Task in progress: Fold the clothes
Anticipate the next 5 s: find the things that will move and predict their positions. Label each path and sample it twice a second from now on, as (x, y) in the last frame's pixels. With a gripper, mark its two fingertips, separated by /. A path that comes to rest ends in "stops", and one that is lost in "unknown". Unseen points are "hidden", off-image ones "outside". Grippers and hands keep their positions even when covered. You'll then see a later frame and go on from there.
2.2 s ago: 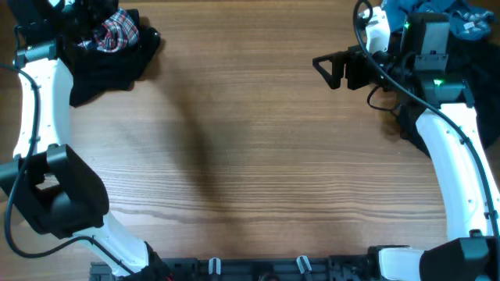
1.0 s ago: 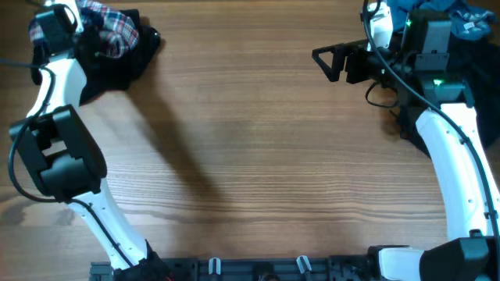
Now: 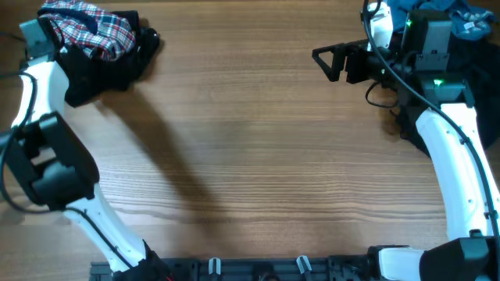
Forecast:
robot's left gripper: (75, 67)/(81, 63) (88, 24)/(99, 20) (85, 1)/outside (80, 18)/(102, 15) (87, 21)/(111, 17) (86, 27)/(117, 21) (87, 26)/(123, 14) (141, 49)/(172, 40) (196, 38)/(235, 47) (217, 45)/(256, 58) (217, 45)/(256, 59)
robot's right gripper: (315, 53)/(346, 46) (315, 53)/(346, 46) (315, 56)/(345, 51) (315, 54)/(346, 48) (315, 56)/(345, 51) (315, 52)/(346, 47) (317, 43)/(349, 37) (334, 39)/(373, 31) (365, 38)/(414, 35) (368, 41)/(417, 38) (368, 41)/(417, 38)

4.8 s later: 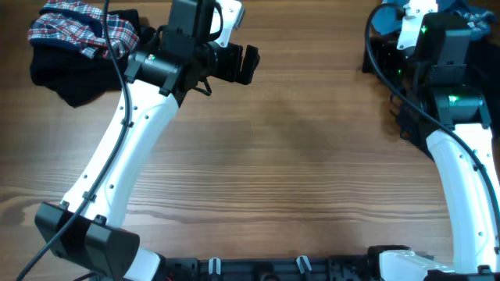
robot's left gripper: (217, 45)/(256, 59) (217, 45)/(256, 59) (217, 45)/(256, 59) (216, 52)/(255, 65) (216, 49)/(255, 63) (205, 46)/(246, 52) (175, 43)/(215, 37) (166, 38)/(210, 36) (173, 90)/(217, 91) (161, 92)/(205, 90) (108, 64)/(155, 58)
robot's right gripper: (368, 41)/(417, 38) (368, 41)/(417, 38) (368, 41)/(417, 38) (368, 41)/(417, 38) (363, 41)/(410, 37) (355, 43)/(401, 37) stops

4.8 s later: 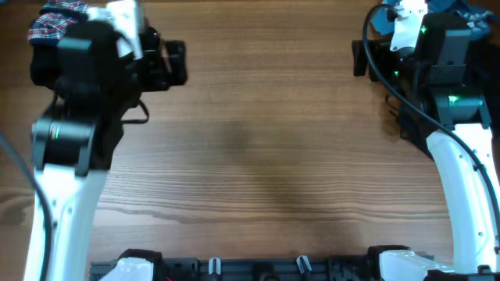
robot's left gripper: (129, 47)/(178, 44) (112, 117)/(155, 113) (122, 146)/(162, 143) (127, 151)/(166, 149) stops
robot's right gripper: (354, 43)/(400, 38) (354, 43)/(400, 38) (354, 44)/(400, 38) (354, 44)/(400, 38) (354, 44)/(400, 38) (354, 44)/(400, 38) (354, 44)/(400, 38) (376, 78)/(434, 65) (356, 118)/(409, 103) (342, 145)/(388, 131) (336, 152)/(378, 139)

